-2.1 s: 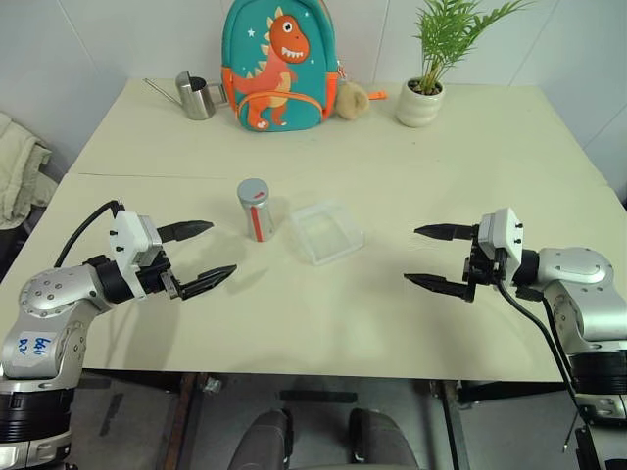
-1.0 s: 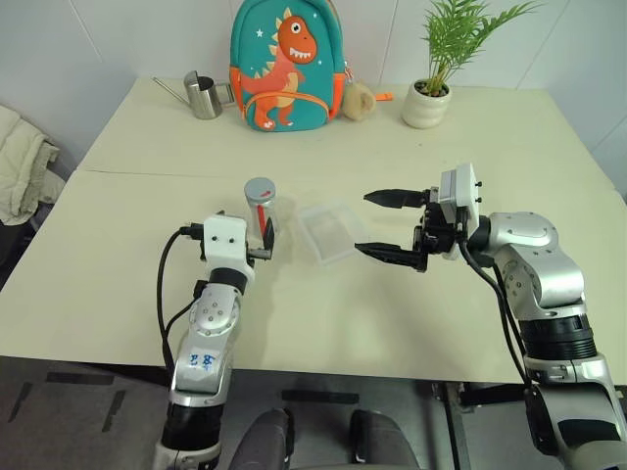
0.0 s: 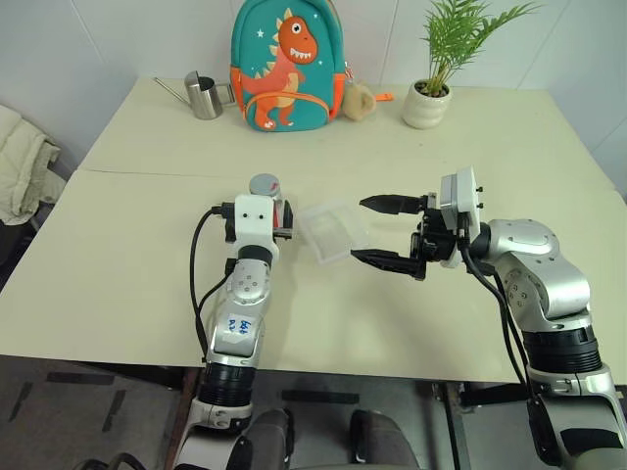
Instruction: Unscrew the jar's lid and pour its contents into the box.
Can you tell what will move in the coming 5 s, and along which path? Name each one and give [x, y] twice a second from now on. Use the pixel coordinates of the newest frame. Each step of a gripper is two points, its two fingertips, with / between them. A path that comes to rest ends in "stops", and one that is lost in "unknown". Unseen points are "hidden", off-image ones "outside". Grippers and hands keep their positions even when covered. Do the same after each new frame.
silver jar with red stripe: [267, 209] [268, 208] [260, 205] [254, 206] [243, 206] [251, 217] [278, 239] [284, 243] [286, 245] [288, 247] [284, 244]
grey lid with red arrow: [265, 186] [266, 185] [255, 184] [248, 185] [236, 183] [242, 192] [272, 212] [278, 216] stops
left gripper: [242, 199]/[287, 200] [246, 196]/[289, 196] [243, 193]/[275, 194] [237, 194]/[266, 195] [228, 191]/[258, 197] [242, 199]/[265, 214] [275, 219]/[289, 242] [281, 223]/[294, 247] [285, 225]/[298, 249] [289, 227]/[302, 252] [286, 225]/[298, 249]
right gripper: [359, 203]/[350, 252] [356, 206]/[349, 255] [356, 207]/[350, 257] [356, 211]/[349, 258] [348, 209]/[338, 252] [316, 197]/[301, 238] [275, 189]/[257, 229] [267, 193]/[253, 235] [264, 191]/[262, 238] [261, 190]/[270, 242] [260, 186]/[263, 241]

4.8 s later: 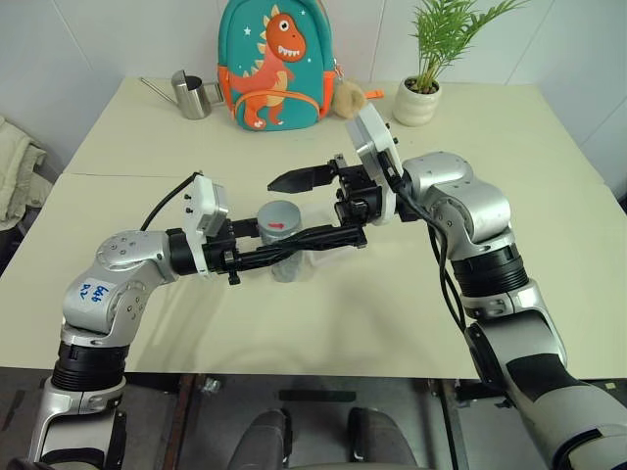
right gripper: [267, 188]/[271, 244] [249, 183]/[250, 236] [248, 180]/[248, 231] [262, 182]/[264, 231] [305, 171]/[303, 213] [290, 168]/[293, 213] [254, 189]/[255, 237] [268, 189]/[269, 234] [267, 189]/[268, 235] [258, 191]/[259, 238] [250, 193]/[250, 242]

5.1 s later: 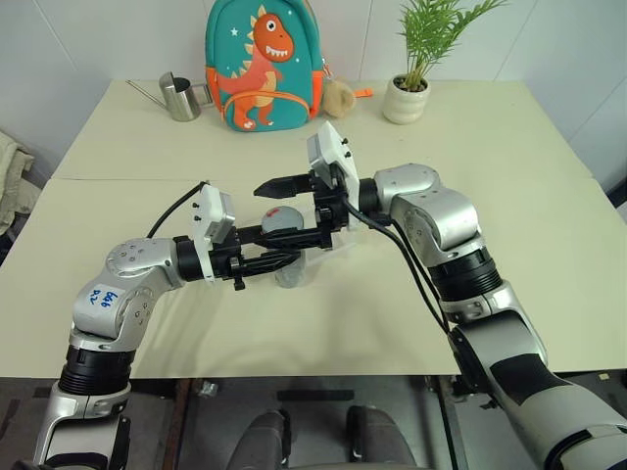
silver jar with red stripe: [286, 251] [287, 251] [287, 252] [283, 253] [274, 246] [264, 219] [266, 185] [277, 155] [313, 135] [324, 146] [273, 169]
grey lid with red arrow: [282, 223] [283, 224] [283, 225] [302, 201] [365, 193] [414, 235] [420, 239] stops
left gripper: [289, 230]/[301, 255] [290, 231]/[301, 255] [290, 231]/[302, 256] [286, 234]/[298, 258] [277, 229]/[290, 250] [267, 202]/[281, 223] [267, 171]/[284, 194] [276, 144]/[293, 166] [322, 149]/[333, 139] [335, 162]/[345, 156] [275, 150]/[286, 179]
right gripper: [253, 193]/[253, 242] [262, 200]/[266, 248] [266, 203]/[271, 249] [287, 185]/[285, 211] [359, 178]/[346, 194] [408, 216]/[388, 233] [400, 209]/[381, 239] [393, 208]/[374, 245] [387, 210]/[367, 244] [384, 210]/[363, 242] [379, 216]/[359, 248]

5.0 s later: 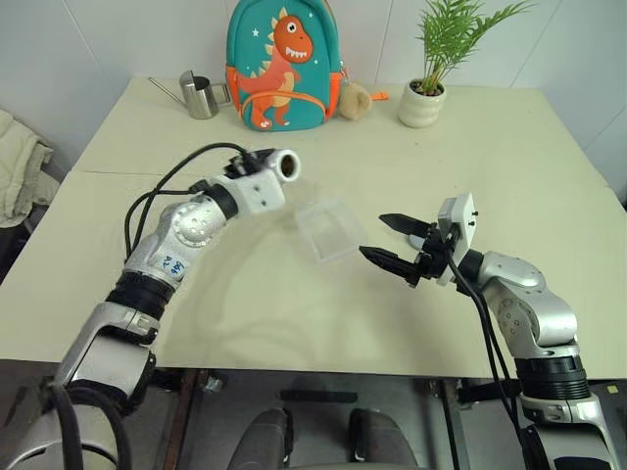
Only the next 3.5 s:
silver jar with red stripe: [273, 169] [255, 191] [277, 174] [298, 158] [298, 141] [205, 179] [139, 216] [133, 225]
left gripper: [275, 150]/[286, 179] [246, 172]/[270, 189] [276, 168]/[294, 176] [305, 164]/[318, 163] [309, 153]/[317, 142] [191, 170]/[220, 176] [120, 203]/[151, 205] [112, 222]/[153, 224]

